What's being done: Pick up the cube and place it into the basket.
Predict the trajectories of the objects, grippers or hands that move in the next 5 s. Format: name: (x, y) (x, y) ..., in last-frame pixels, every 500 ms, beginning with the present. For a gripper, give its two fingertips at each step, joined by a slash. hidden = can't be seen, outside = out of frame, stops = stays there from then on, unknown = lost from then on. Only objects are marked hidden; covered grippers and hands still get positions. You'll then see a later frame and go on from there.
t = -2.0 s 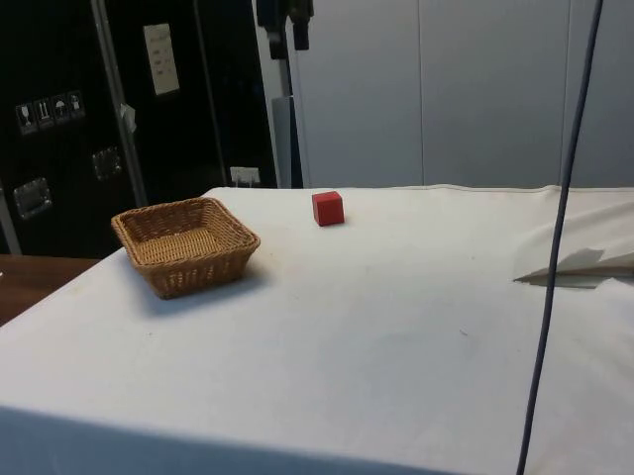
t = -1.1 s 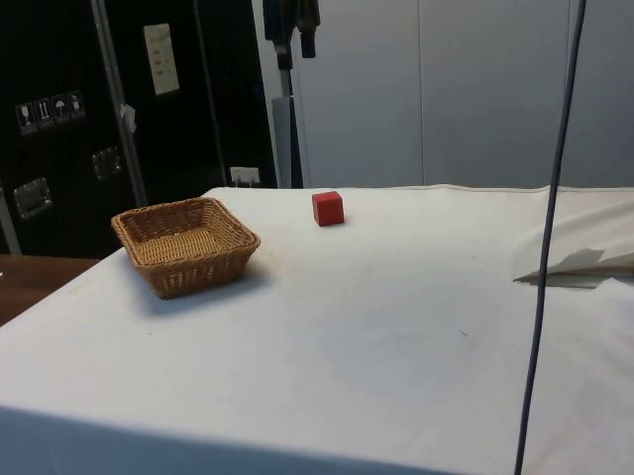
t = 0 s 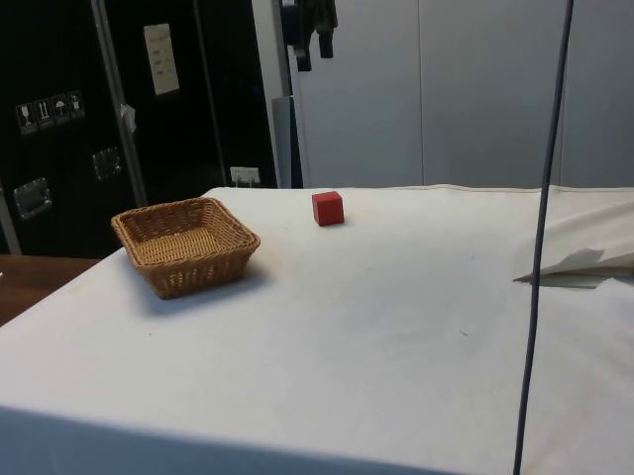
black robot gripper: (304, 69)/(327, 56) (310, 75)/(332, 61) (314, 82)/(337, 68) (314, 93)/(338, 80) (315, 103)/(339, 90) (314, 114)/(340, 101) (314, 124)/(341, 111) (313, 134)/(342, 119) (312, 139)/(345, 124) (310, 142)/(346, 129) (309, 149)/(347, 135)

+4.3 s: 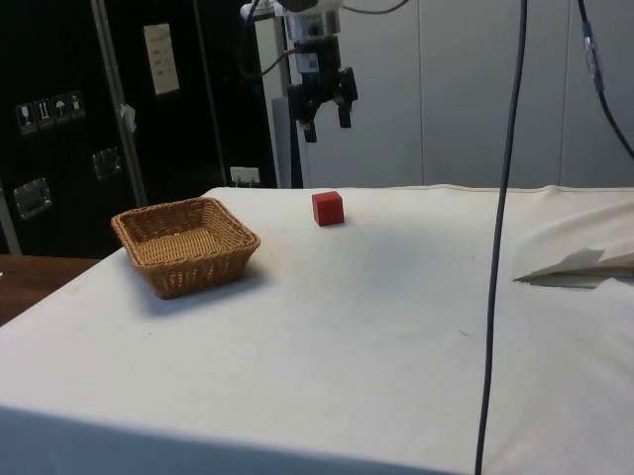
black robot gripper: (311, 141)/(346, 127) (309, 145)/(347, 132) (308, 155)/(348, 140) (307, 164)/(348, 149) (305, 173)/(349, 158) (304, 184)/(349, 168) (306, 192)/(352, 177) (308, 198)/(354, 185) (306, 203)/(353, 191) (303, 206)/(351, 197) (302, 209)/(350, 201)

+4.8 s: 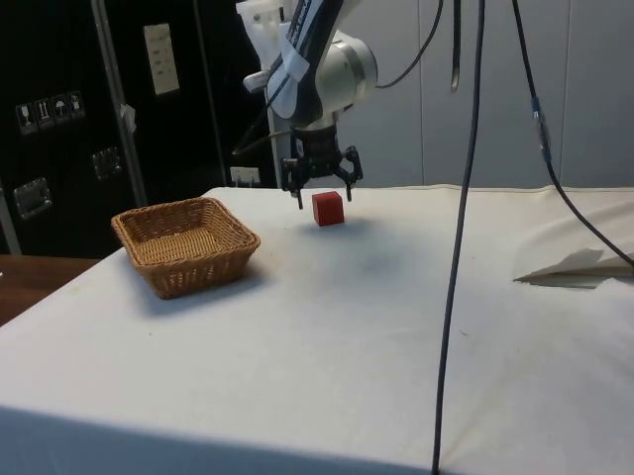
red cube: (328, 209) (328, 209) (328, 209) (328, 209) (331, 208) (330, 199) (324, 180) (318, 159) (312, 138) (304, 118) (290, 102)
black robot gripper: (301, 208)/(350, 200) (303, 210)/(352, 203) (306, 212)/(354, 206) (310, 215)/(355, 208) (316, 216)/(351, 211) (315, 208)/(345, 204) (309, 189)/(339, 186) (302, 168)/(333, 165) (297, 147)/(328, 144) (288, 127)/(319, 125) (273, 111)/(306, 109)

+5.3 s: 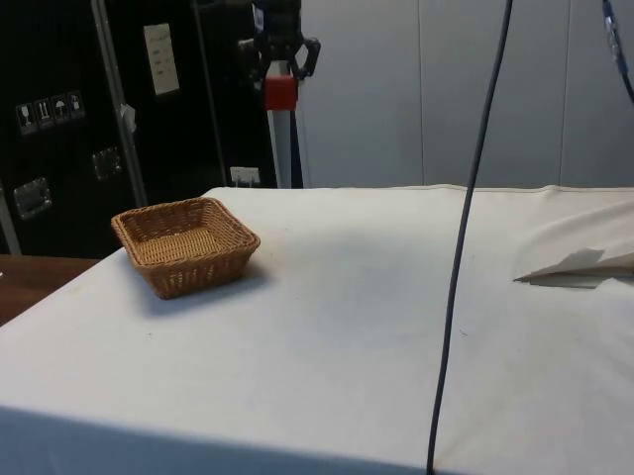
red cube: (280, 93) (263, 84) (242, 78) (226, 82) (214, 83) (208, 85) (201, 88) (193, 91) (188, 96) (188, 102) (187, 110)
black robot gripper: (263, 102)/(296, 100) (245, 93)/(279, 91) (224, 88)/(261, 86) (207, 91)/(245, 88) (195, 93)/(233, 90) (189, 96)/(226, 90) (183, 99)/(219, 92) (176, 103)/(211, 95) (171, 109)/(206, 98) (171, 115)/(204, 104) (170, 124)/(202, 111)

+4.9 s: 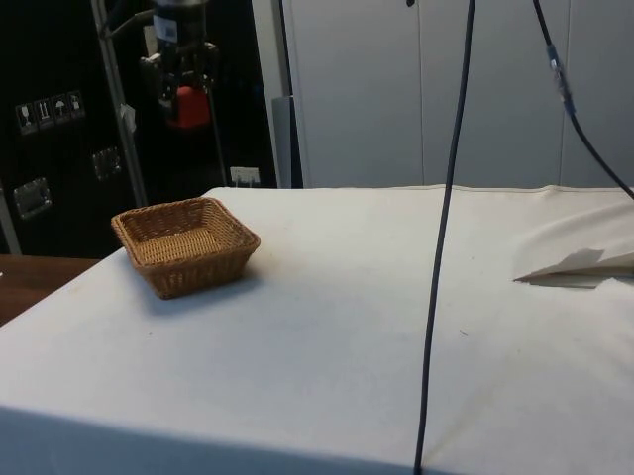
red cube: (187, 107) (184, 123) (181, 139) (181, 159) (182, 181) (182, 202) (182, 215) (182, 226) (182, 233) (183, 240) (184, 241)
black robot gripper: (170, 121)/(203, 108) (169, 137)/(199, 124) (168, 153)/(196, 139) (168, 173)/(194, 158) (169, 196)/(194, 180) (170, 217)/(194, 200) (170, 230)/(194, 212) (171, 239)/(194, 222) (172, 246)/(194, 229) (171, 253)/(193, 232) (165, 249)/(189, 224)

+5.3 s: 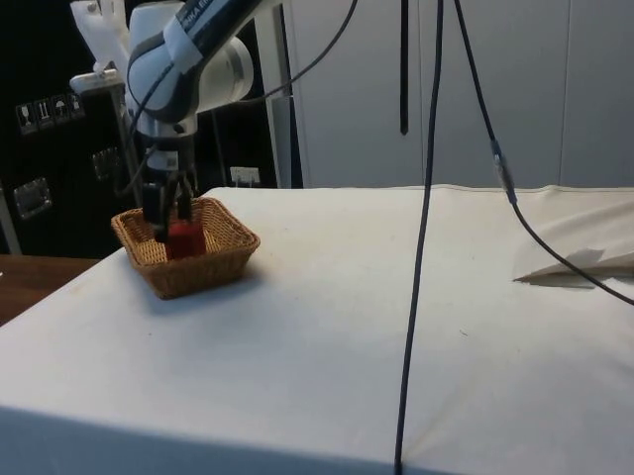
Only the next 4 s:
black robot gripper: (160, 241)/(185, 217) (156, 221)/(182, 198) (157, 201)/(185, 181) (172, 185)/(199, 168) (184, 167)/(209, 152) (195, 147)/(219, 133) (207, 126)/(229, 115) (214, 111)/(235, 102) (216, 105)/(238, 95)

